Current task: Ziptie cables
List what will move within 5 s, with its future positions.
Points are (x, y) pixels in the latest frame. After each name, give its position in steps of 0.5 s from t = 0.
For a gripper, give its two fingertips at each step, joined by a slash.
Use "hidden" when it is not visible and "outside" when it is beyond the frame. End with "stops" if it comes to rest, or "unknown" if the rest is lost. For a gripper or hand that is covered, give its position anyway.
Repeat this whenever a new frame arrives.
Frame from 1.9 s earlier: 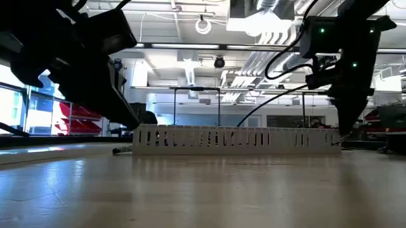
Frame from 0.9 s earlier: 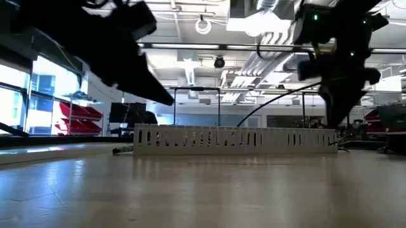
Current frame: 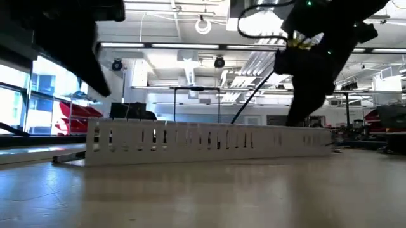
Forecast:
grey slotted cable duct: (207, 141) (200, 141) (200, 141) (200, 141) (200, 141) (200, 141) (200, 141) (200, 141) (200, 141) (200, 141) (194, 141)
long grey duct cover: (56, 153) (56, 153) (56, 153) (56, 151) (56, 153) (56, 153) (56, 152) (56, 152) (56, 152) (76, 151) (95, 150)
long black zip tie: (260, 85) (309, 70) (306, 61) (307, 63) (308, 63) (308, 63) (308, 63) (308, 63) (308, 63) (308, 62) (296, 62)
bundle of cables: (198, 148) (190, 148) (190, 148) (190, 148) (190, 148) (190, 148) (190, 148) (190, 148) (190, 148) (190, 148) (186, 148)
left gripper: (105, 96)/(110, 94) (49, 141)/(57, 139) (61, 149)/(67, 147) (89, 131)/(101, 123) (86, 145)/(101, 138) (90, 146)/(105, 141) (92, 146)/(107, 141) (93, 146)/(108, 141) (95, 146)/(110, 141) (121, 144)/(133, 139) (130, 137)/(140, 132)
right gripper: (286, 127)/(294, 127) (266, 87)/(270, 91) (270, 85)/(273, 89) (272, 85)/(276, 89) (275, 94)/(279, 98) (275, 95)/(278, 99) (275, 95)/(278, 99) (275, 95)/(278, 99) (275, 95)/(278, 99) (262, 67)/(266, 72) (256, 57)/(260, 62)

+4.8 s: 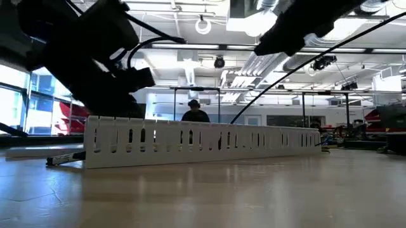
grey slotted cable duct: (200, 141) (184, 141) (168, 142) (159, 142) stops
long grey duct cover: (89, 150) (105, 149) (121, 148) (130, 148) (130, 148) (130, 148) (132, 147) (144, 142) (153, 113) (156, 92) (152, 95)
long black zip tie: (308, 62) (279, 63) (251, 64) (222, 76) (200, 97) (213, 82) (227, 68) (215, 81) (210, 88) (208, 92) (207, 93)
bundle of cables: (190, 148) (180, 148) (170, 148) (164, 148) stops
left gripper: (136, 143)/(147, 138) (121, 127)/(130, 122) (106, 111)/(113, 106) (97, 94)/(103, 87) (97, 78)/(102, 66) (88, 70)/(91, 58) (90, 66)/(93, 54) (95, 58)/(99, 46) (88, 28)/(92, 20) (78, 8)/(82, 3) (70, 17)/(74, 11)
right gripper: (254, 50)/(258, 56) (258, 68)/(263, 71) (263, 85)/(267, 85) (229, 103)/(237, 103) (156, 119)/(174, 125) (160, 129)/(180, 138) (168, 134)/(186, 141) (180, 132)/(191, 138) (194, 107)/(203, 115) (201, 89)/(211, 100) (198, 93)/(210, 105)

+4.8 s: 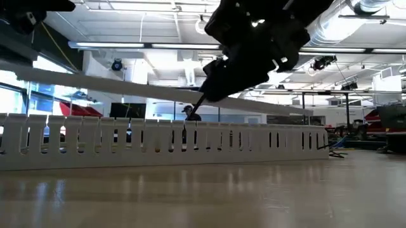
long grey duct cover: (152, 91) (153, 102) (153, 113) (154, 109) (156, 111) (156, 111) (157, 112) (157, 113) (156, 116) (155, 118) (155, 119)
long black zip tie: (208, 91) (205, 95) (202, 98) (201, 98) (201, 98) (201, 98) (200, 98) (213, 113) (246, 150) (274, 180) (279, 182)
left gripper: (71, 11)/(75, 6) (68, 24)/(72, 19) (65, 37)/(69, 32) (64, 48)/(68, 43) (60, 69)/(65, 64) (57, 86)/(62, 81) (54, 101)/(59, 97) (67, 111)/(72, 107) (104, 113)/(109, 108) (136, 114)/(141, 108) (147, 112)/(152, 104)
right gripper: (199, 90)/(211, 102) (196, 99)/(207, 111) (193, 108)/(203, 119) (192, 103)/(202, 113) (195, 104)/(207, 114) (196, 104)/(208, 115) (195, 104)/(207, 115) (194, 106)/(205, 116) (191, 110)/(202, 120) (190, 114)/(199, 124) (193, 115)/(203, 125)

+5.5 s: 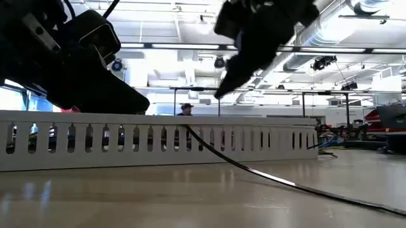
grey slotted cable duct: (152, 142) (155, 142) (154, 142) (172, 139) (190, 138) stops
long grey duct cover: (154, 119) (155, 120) (155, 120) (173, 125) (190, 127) stops
long black zip tie: (280, 181) (282, 184) (280, 184) (213, 163) (222, 153) stops
bundle of cables: (157, 148) (160, 148) (159, 148) (171, 145) (190, 143) stops
left gripper: (144, 112)/(150, 103) (141, 115)/(147, 103) (150, 115)/(154, 109) (147, 94)/(151, 90) (138, 57)/(141, 52) (122, 27)/(125, 21) (123, 38)/(126, 33) (112, 61)/(115, 56) (110, 81)/(113, 76) (108, 93)/(112, 89) (107, 76)/(109, 71)
right gripper: (214, 95)/(218, 99) (244, 118)/(253, 121) (259, 120)/(266, 122) (242, 124)/(252, 125) (242, 125)/(251, 128) (282, 66)/(286, 72) (311, 54)/(315, 61) (317, 47)/(320, 53) (312, 77)/(315, 82) (309, 95)/(313, 100) (313, 75)/(316, 80)

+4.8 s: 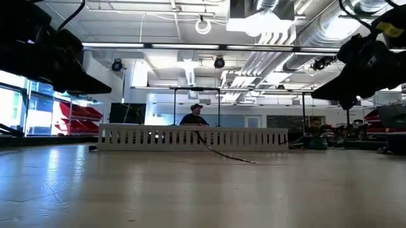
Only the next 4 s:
left gripper: (108, 93)/(112, 89) (104, 50)/(106, 45) (106, 55)/(108, 50) (105, 54)/(107, 50) (103, 53)/(105, 48) stops
right gripper: (310, 94)/(313, 99) (317, 47)/(320, 53) (318, 50)/(320, 56) stops

